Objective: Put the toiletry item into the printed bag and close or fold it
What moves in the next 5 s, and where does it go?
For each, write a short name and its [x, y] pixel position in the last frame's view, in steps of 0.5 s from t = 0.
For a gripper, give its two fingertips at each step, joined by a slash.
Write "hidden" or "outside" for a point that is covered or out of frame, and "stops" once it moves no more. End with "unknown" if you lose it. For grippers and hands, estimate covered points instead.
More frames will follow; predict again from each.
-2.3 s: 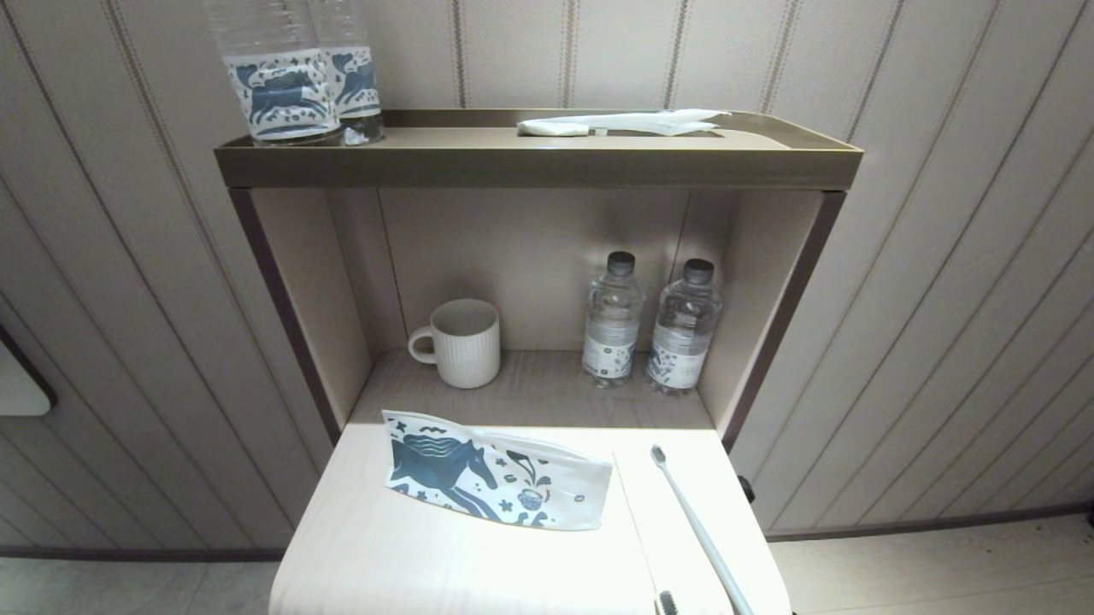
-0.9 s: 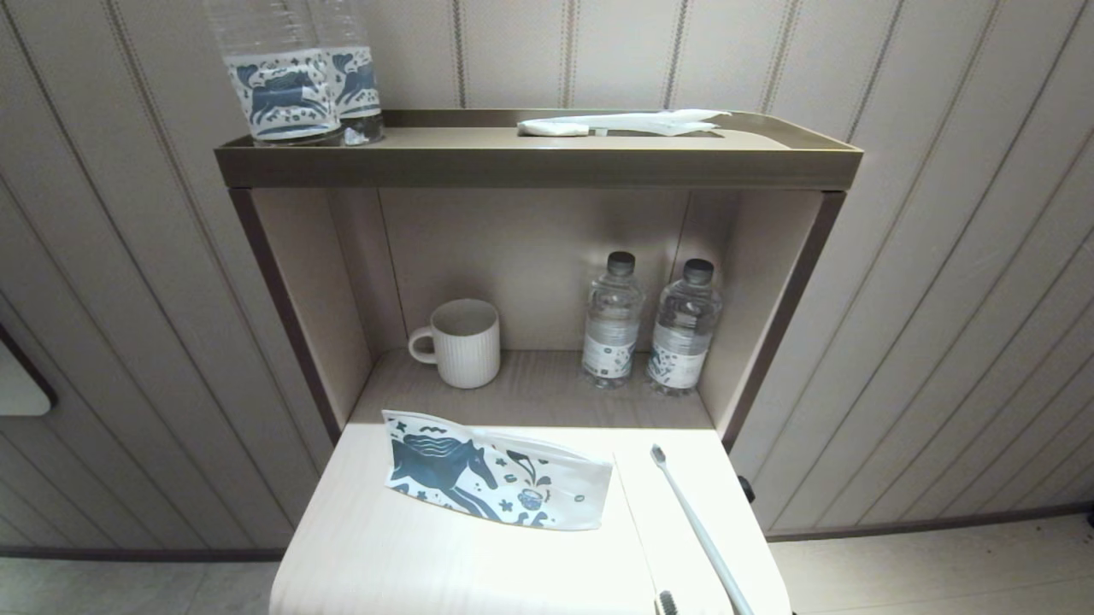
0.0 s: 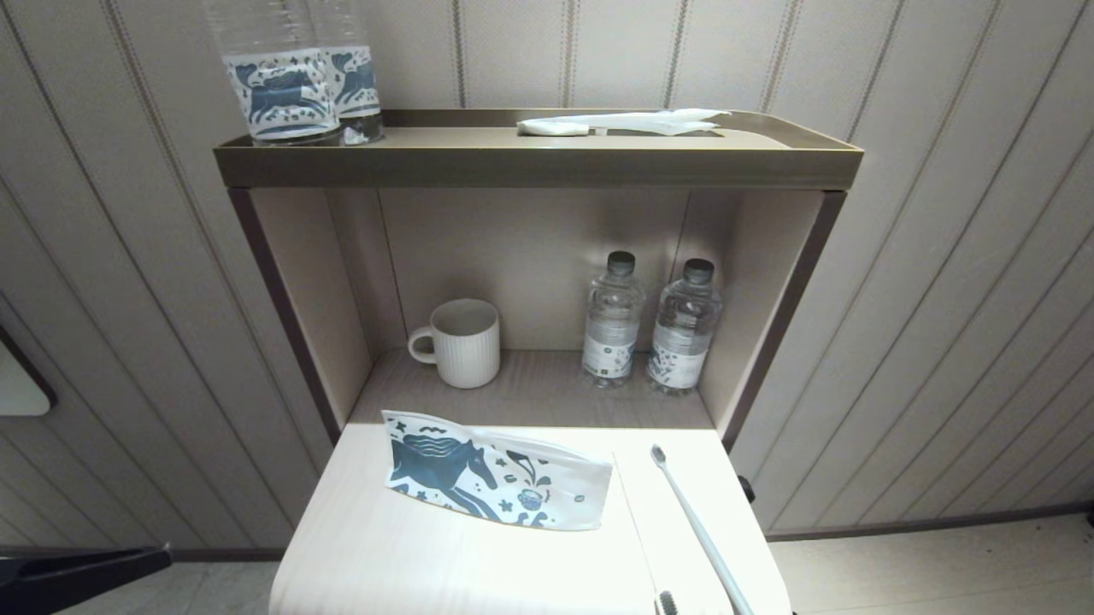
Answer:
robot's left gripper: [169, 549]/outside [232, 498]/outside [325, 438]/[337, 555] [385, 388]/[406, 469] [383, 362]/[409, 432] [390, 376]/[413, 447] [424, 399]/[442, 477] [430, 408]/[444, 475] [437, 440]/[437, 442] [435, 447]/[435, 449] [416, 439]/[417, 442]

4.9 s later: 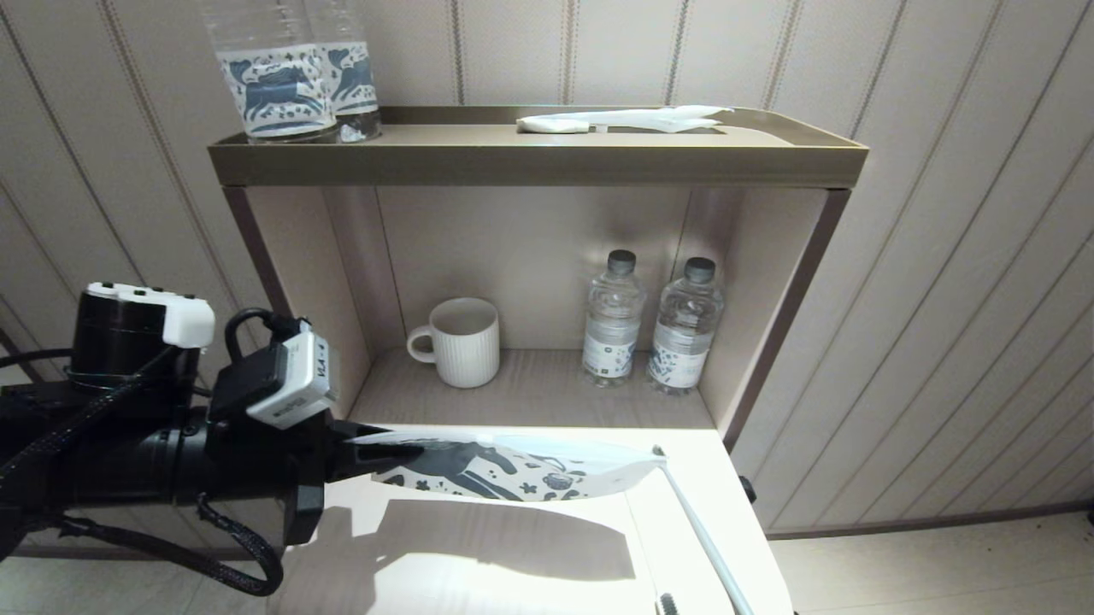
white and blue horse-print bag: [508, 465] [478, 497] [499, 495] [522, 496] [526, 492] [537, 489] [559, 488] [582, 487] [597, 486] [597, 485] [607, 495]
robot's left gripper: [421, 443]/[422, 445] [387, 474]/[388, 477] [404, 481]/[405, 484] [432, 479]/[433, 482] [432, 473]/[433, 475] [441, 466]/[442, 469] [469, 464]/[470, 467] [484, 468]/[485, 471] [502, 469]/[503, 472] [508, 467]/[509, 470] [513, 472]/[514, 475]
robot's right gripper: outside outside outside outside outside outside [970, 524]/[963, 494] [797, 595]/[780, 504] [691, 545]/[695, 462] [657, 520]/[666, 472] [665, 493]/[665, 490]

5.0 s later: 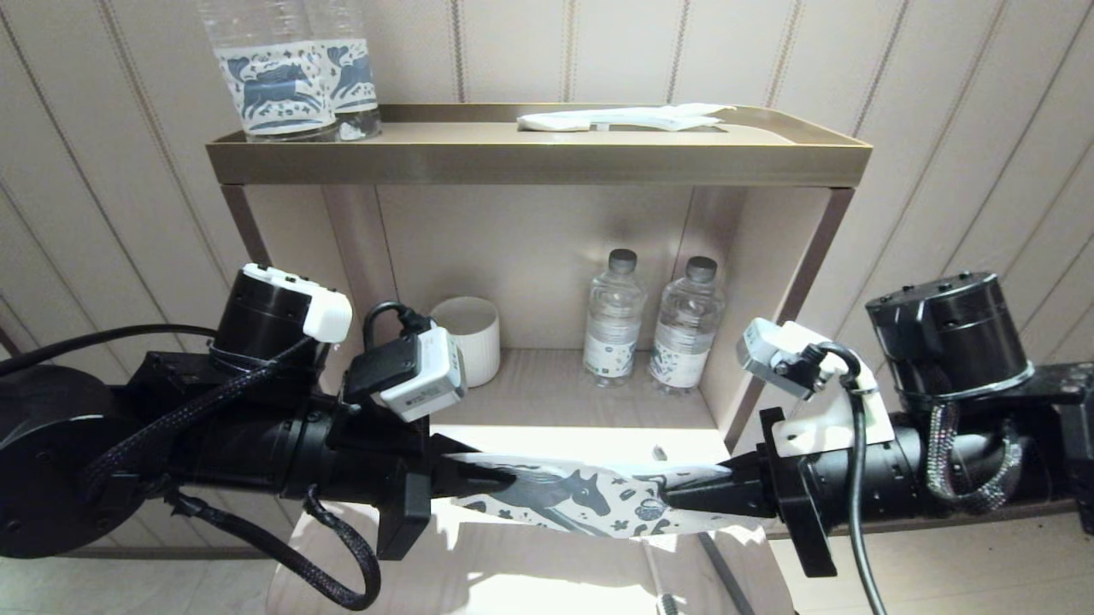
white and blue horse-print bag: [607, 495] [611, 496] [615, 506] [612, 509] [613, 513] [614, 516] [616, 519] [619, 519] stops
robot's left gripper: [513, 472]/[514, 475] [520, 465]/[524, 491] [545, 391]/[566, 481] [575, 362]/[607, 478] [616, 387]/[656, 516] [609, 385]/[649, 519] [596, 376]/[633, 506] [594, 388]/[629, 519] [601, 420]/[617, 479] [610, 450]/[610, 453] [608, 419]/[624, 480]
robot's right gripper: [665, 493]/[665, 490] [672, 496]/[672, 492] [674, 510]/[675, 506] [672, 511]/[673, 507] [674, 518]/[675, 514] [679, 520]/[679, 516] stops

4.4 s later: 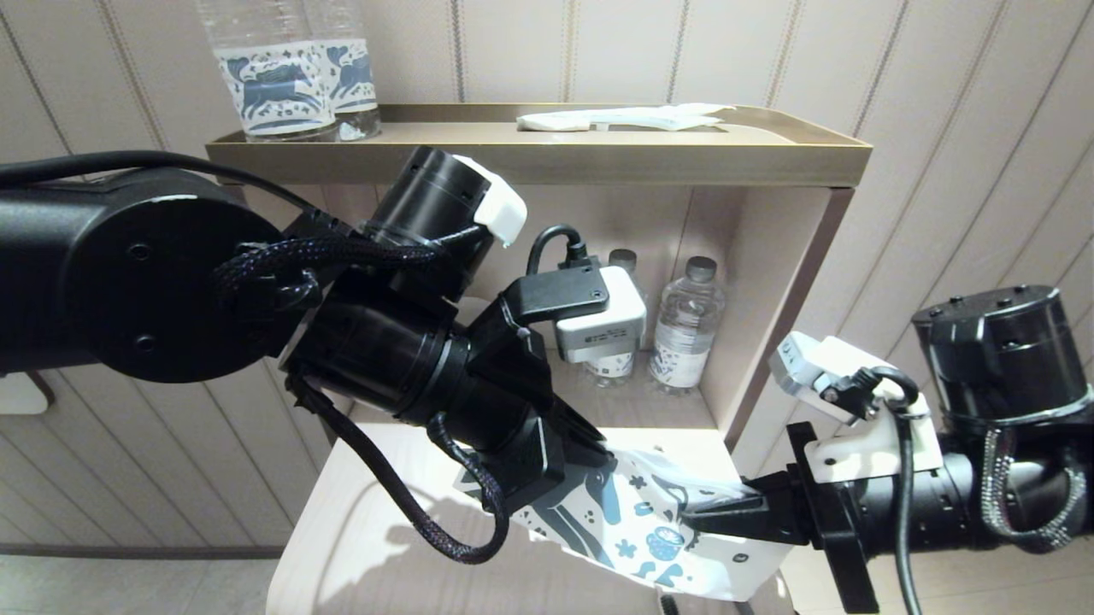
white and blue horse-print bag: [626, 519] [626, 519] [626, 519] [629, 520] [632, 524] [641, 535] [646, 541] [646, 538] stops
robot's left gripper: [609, 450]/[610, 452] [608, 428]/[620, 475] [607, 398]/[634, 496] [612, 408]/[631, 479] [620, 439]/[622, 445] [609, 452]/[611, 458] [584, 460]/[585, 464] [535, 447]/[535, 450] [551, 422]/[554, 432] [572, 383]/[593, 463] [604, 378]/[637, 492]
robot's right gripper: [684, 516]/[684, 512] [684, 517]/[684, 513] [684, 516]/[685, 512] [685, 517]/[685, 513] [686, 518]/[686, 513] [696, 529]/[696, 525] [705, 530]/[705, 526] stops

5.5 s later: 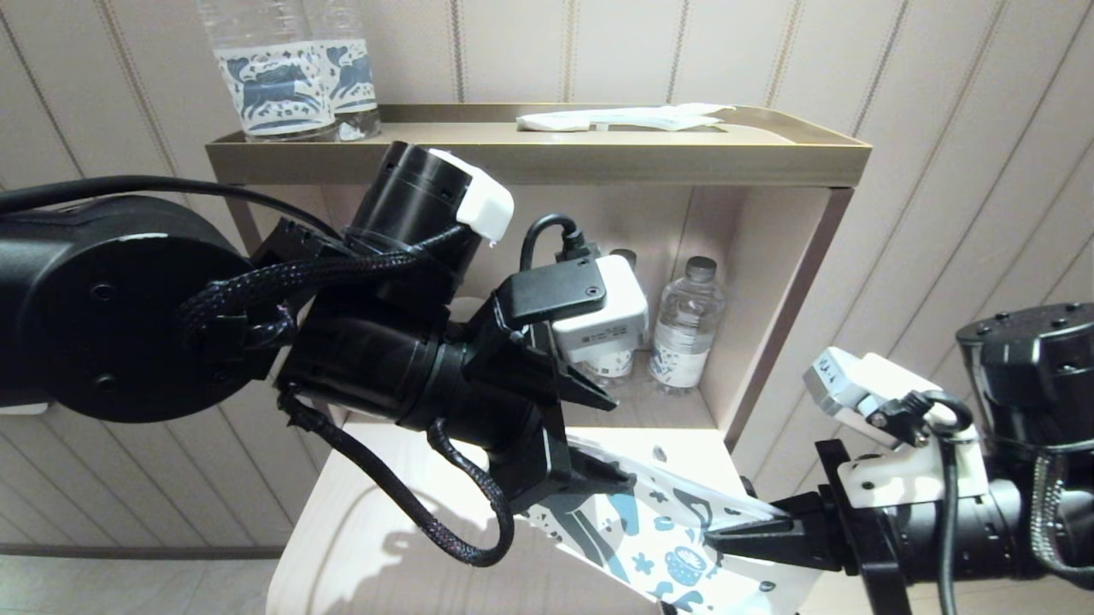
robot's left gripper: [613, 403]/[633, 477] [626, 442]/[628, 448] [619, 450]/[621, 456] [586, 456]/[587, 463] [533, 447]/[534, 453] [505, 444]/[506, 450] [506, 411]/[516, 465] [518, 402]/[536, 506] [545, 415]/[562, 500] [549, 458]/[550, 461] [568, 467]/[569, 470]
robot's right gripper: [707, 536]/[707, 531] [711, 536]/[711, 532] [718, 543]/[718, 538] [727, 547]/[727, 542] [735, 554]/[735, 549] [737, 559]/[737, 554] [736, 557]/[735, 552] [733, 562]/[733, 557] [726, 558]/[725, 553] [725, 555]/[724, 550] [686, 511]/[686, 506]

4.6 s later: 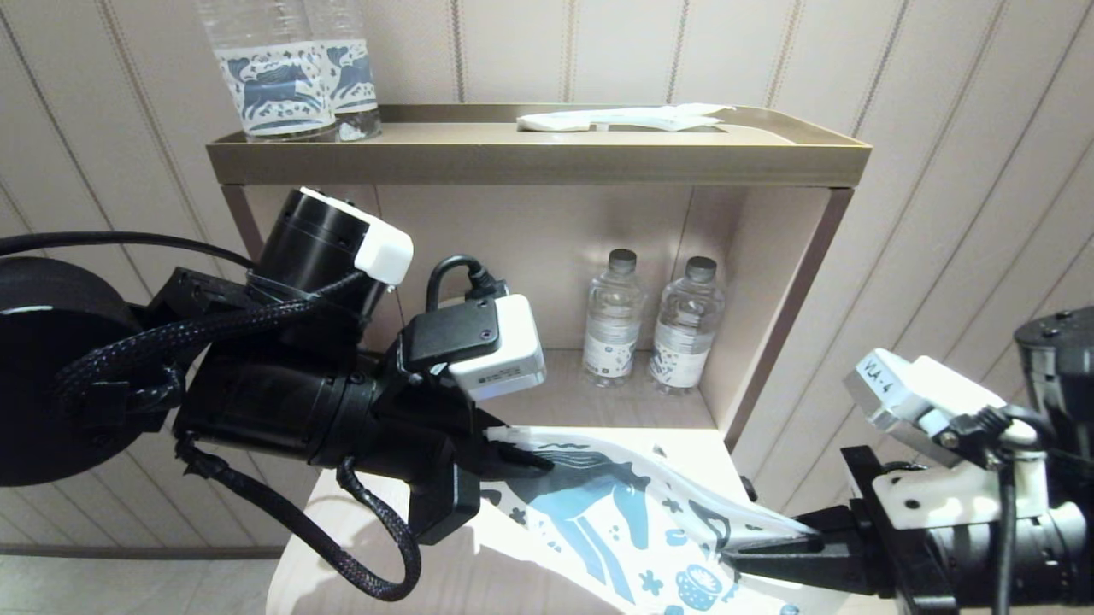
white and blue horse-print bag: [639, 530] [639, 515] [640, 503] [648, 508] [658, 521] [671, 539] [633, 510] [592, 478] [550, 446] [550, 439] [550, 433]
robot's left gripper: [549, 458]/[550, 461] [577, 465]/[578, 468] [587, 471]/[587, 475] [610, 491]/[611, 495] [609, 508]/[609, 511] [575, 510]/[575, 514] [506, 487]/[507, 490] [465, 430]/[466, 433] [458, 412]/[459, 414] [461, 389]/[462, 392] [464, 388]/[465, 391]
robot's right gripper: [722, 552]/[722, 547] [673, 504]/[674, 500] [667, 509]/[668, 504] [668, 502]/[668, 498] [671, 526]/[677, 473] [707, 580]/[709, 477] [758, 553]/[759, 443] [770, 528]/[811, 450] [757, 548]/[815, 477] [756, 531]/[785, 496] [737, 538]/[748, 526]

